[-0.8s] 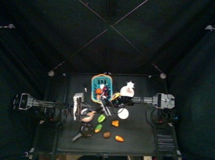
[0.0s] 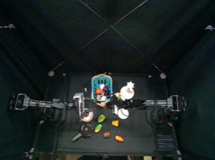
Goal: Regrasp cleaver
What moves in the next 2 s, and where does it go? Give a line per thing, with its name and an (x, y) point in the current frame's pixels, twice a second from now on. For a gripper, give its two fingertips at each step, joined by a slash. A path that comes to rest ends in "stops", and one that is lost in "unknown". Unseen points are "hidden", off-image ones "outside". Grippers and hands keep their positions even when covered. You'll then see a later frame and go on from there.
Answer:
robot's left gripper: (94, 101)/(94, 110) (96, 101)/(96, 109) (98, 102)/(98, 110) (98, 103)/(98, 109) (98, 104)/(98, 108)

